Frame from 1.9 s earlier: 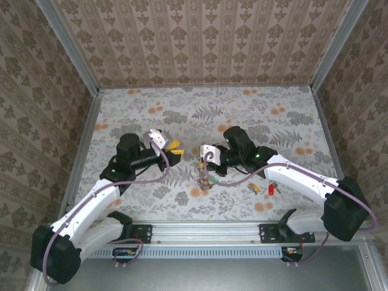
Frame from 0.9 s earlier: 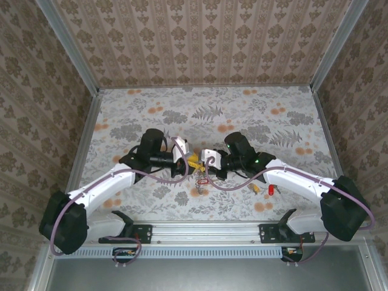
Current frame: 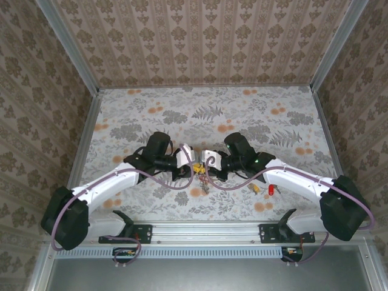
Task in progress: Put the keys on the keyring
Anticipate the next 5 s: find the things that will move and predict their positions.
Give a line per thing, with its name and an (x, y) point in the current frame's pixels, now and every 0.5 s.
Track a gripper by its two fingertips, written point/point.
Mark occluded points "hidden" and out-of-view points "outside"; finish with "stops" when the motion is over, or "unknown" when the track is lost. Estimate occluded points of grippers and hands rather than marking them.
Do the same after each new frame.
robot's left gripper: (199, 166)/(199, 170) (196, 170)/(196, 174) (190, 165)/(193, 176) (196, 167)/(197, 176) (197, 173)/(197, 178) (197, 178)/(197, 184) (188, 163)/(189, 170) (196, 171)/(196, 181) (193, 175)/(194, 176) (189, 167)/(190, 176) (192, 160)/(193, 168)

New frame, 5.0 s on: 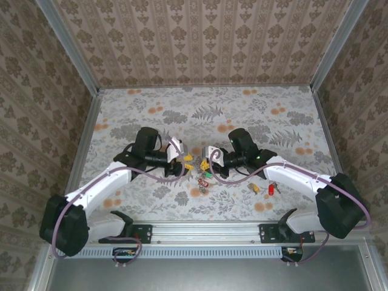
robot's left gripper: (192, 159)/(193, 168) (199, 165)/(199, 171) (200, 167)/(200, 167) stops

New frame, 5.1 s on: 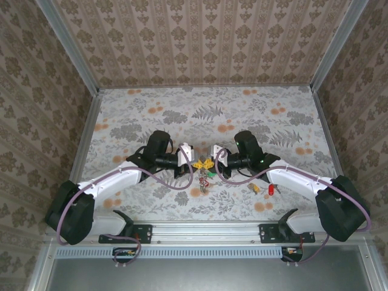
key with yellow tag: (253, 188) (253, 188) (253, 188) (253, 188) (253, 188) (251, 181) stops
robot's right gripper: (204, 166)/(204, 166) (210, 162)/(213, 154) (247, 166)/(255, 167) (248, 182)/(255, 182) (249, 182)/(251, 182) (247, 175)/(249, 175) (247, 173)/(253, 172) (247, 175)/(250, 175) stops

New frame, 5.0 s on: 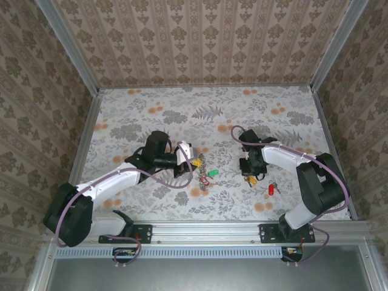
key with yellow tag: (250, 180) (246, 175) (238, 168) (229, 163) (215, 163) (207, 159) (205, 159) (206, 159) (206, 158) stops
robot's right gripper: (246, 174)/(249, 174) (247, 174)/(248, 174) (238, 161)/(238, 161) (228, 160)/(229, 160) (214, 162)/(214, 162) (206, 158)/(206, 157) (204, 159)/(204, 158) (203, 160)/(203, 159) (204, 156)/(204, 156) (206, 156)/(206, 155) (208, 157)/(210, 153)

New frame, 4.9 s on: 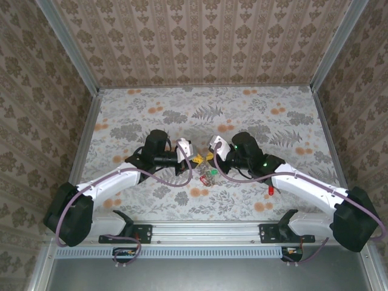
robot's right gripper: (207, 157)/(209, 155) (212, 157)/(215, 152) (208, 165)/(210, 159) stops

